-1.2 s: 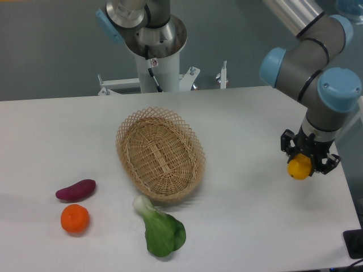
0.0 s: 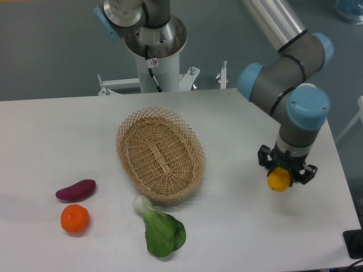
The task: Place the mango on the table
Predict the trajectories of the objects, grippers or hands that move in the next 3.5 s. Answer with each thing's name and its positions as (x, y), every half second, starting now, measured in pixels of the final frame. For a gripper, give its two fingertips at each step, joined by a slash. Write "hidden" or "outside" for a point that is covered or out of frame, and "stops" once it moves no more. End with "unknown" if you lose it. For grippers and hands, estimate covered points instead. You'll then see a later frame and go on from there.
yellow mango: (281, 172) (268, 178) (255, 184) (252, 186) stops
gripper: (287, 182)/(273, 176) (272, 188)/(259, 183) (259, 195)/(246, 190) (265, 199)/(240, 190) (274, 202)/(244, 191) (284, 197)/(253, 184) (295, 185)/(264, 170) (305, 176)/(275, 158)

